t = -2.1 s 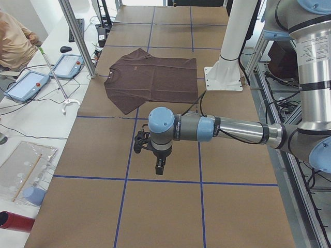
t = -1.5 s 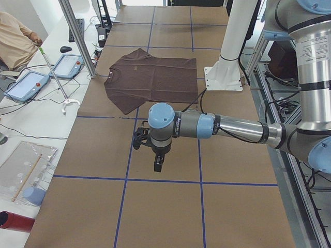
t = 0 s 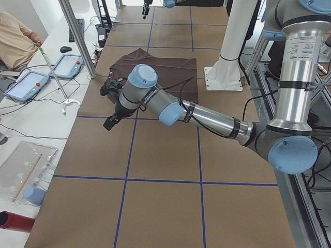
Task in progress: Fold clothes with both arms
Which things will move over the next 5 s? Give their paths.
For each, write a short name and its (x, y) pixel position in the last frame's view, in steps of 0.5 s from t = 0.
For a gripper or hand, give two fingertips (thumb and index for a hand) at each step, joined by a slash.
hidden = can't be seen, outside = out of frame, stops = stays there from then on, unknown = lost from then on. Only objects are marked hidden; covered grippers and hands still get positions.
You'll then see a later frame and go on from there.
hand on the left: outside outside outside (2, 6)/(1, 2) (2, 7)/(1, 2) (3, 7)/(1, 2) (7, 11)/(5, 7) (34, 34)/(36, 35) outside outside outside
robot's right gripper: (144, 19)/(143, 15) (137, 41)/(138, 37) (138, 48)/(139, 44) (140, 50)/(140, 46) (140, 50)/(140, 47) (140, 51)/(140, 47) (140, 50)/(140, 49) (136, 50)/(136, 50) (134, 54)/(134, 54) (134, 58)/(134, 58) (131, 61)/(134, 56)

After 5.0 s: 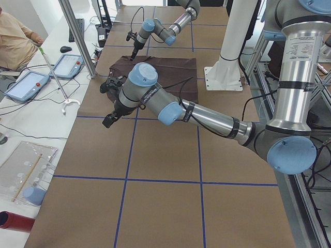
hand on the left: outside outside outside (31, 33)/(34, 36) (33, 37)/(36, 39) (35, 41)/(38, 44) (37, 45)/(40, 47) stops
robot's left gripper: (107, 126)/(122, 115) (115, 114)/(127, 103) (120, 107)/(125, 98) (121, 111)/(123, 104) (122, 114)/(124, 108) (124, 115)/(125, 110) (124, 115)/(126, 110) (125, 115)/(126, 110) (126, 114)/(127, 111) (127, 113)/(127, 111) (127, 103)/(127, 103)
robot's right gripper: (131, 60)/(134, 55) (131, 49)/(132, 43) (134, 30)/(134, 25) (137, 23)/(136, 19) stops

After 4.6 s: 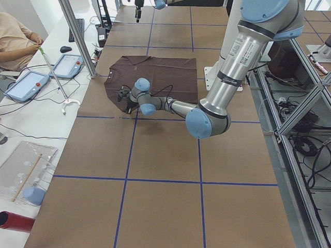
robot's left gripper: (127, 111)/(127, 111) (127, 101)/(127, 100) (132, 90)/(132, 90) (132, 89)/(132, 88) (132, 88)/(132, 87) (133, 89)/(134, 81) (148, 90)/(150, 80) (169, 97)/(171, 86) (187, 104)/(187, 93) (194, 105)/(194, 99) (195, 105)/(194, 99)
robot's right gripper: (138, 23)/(137, 19) (138, 23)/(137, 19) (138, 23)/(137, 19) (138, 23)/(137, 19) (138, 23)/(137, 19) (141, 27)/(141, 23) (160, 39)/(161, 36) (181, 50)/(183, 46) (189, 52)/(190, 48) stops

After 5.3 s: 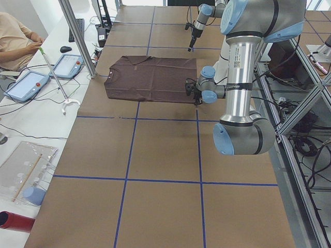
robot's left gripper: (196, 105)/(195, 99) (196, 101)/(196, 101) (196, 97)/(196, 97) (197, 95)/(196, 95) (197, 95)/(197, 95) (197, 95)/(197, 94) (197, 94)/(197, 94) (197, 94)/(197, 94) (197, 94)/(196, 94) (197, 93)/(197, 93) (200, 84)/(200, 83)
robot's right gripper: (189, 51)/(191, 48) (189, 52)/(191, 48) (191, 54)/(193, 52) (193, 58)/(194, 55) (193, 60)/(195, 57) (193, 60)/(194, 58) (193, 59)/(194, 57) (193, 60)/(194, 58) (193, 60)/(194, 58) (194, 59)/(194, 59) (195, 50)/(195, 50)

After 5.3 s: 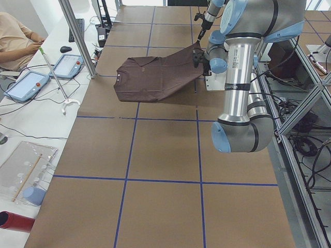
brown T-shirt: (158, 75) (161, 77) (157, 78) (152, 79) stops
robot's left gripper: (206, 70)/(206, 70) (198, 65)/(198, 65) (170, 69)/(170, 69) (152, 75)/(152, 75) (143, 85)/(143, 85) (138, 95)/(138, 95) (137, 99)/(137, 99) (139, 98)/(140, 93) (159, 101)/(161, 91) (171, 102)/(171, 94) (172, 101)/(172, 99)
robot's right gripper: (199, 39)/(199, 39) (193, 36)/(193, 35) (172, 33)/(172, 33) (156, 36)/(156, 36) (144, 47)/(144, 46) (139, 53)/(140, 53) (140, 55)/(140, 54) (139, 55)/(142, 52) (141, 52)/(144, 47) stops

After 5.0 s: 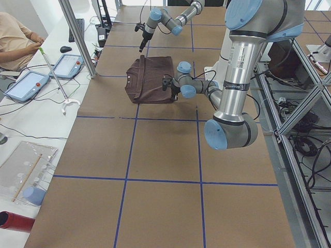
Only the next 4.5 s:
brown T-shirt: (152, 81) (149, 84) (146, 88) (134, 93) (129, 96) stops
robot's left gripper: (172, 101)/(172, 99) (170, 102)/(170, 102) (141, 112)/(141, 111) (104, 110)/(105, 110) (97, 107)/(98, 105) (100, 108)/(107, 99) stops
robot's right gripper: (141, 52)/(144, 47) (141, 52)/(144, 47) (141, 52)/(144, 47) (141, 51)/(144, 46) (140, 54)/(144, 49) (137, 65)/(142, 61) (142, 73)/(144, 70) (144, 75)/(146, 72) stops

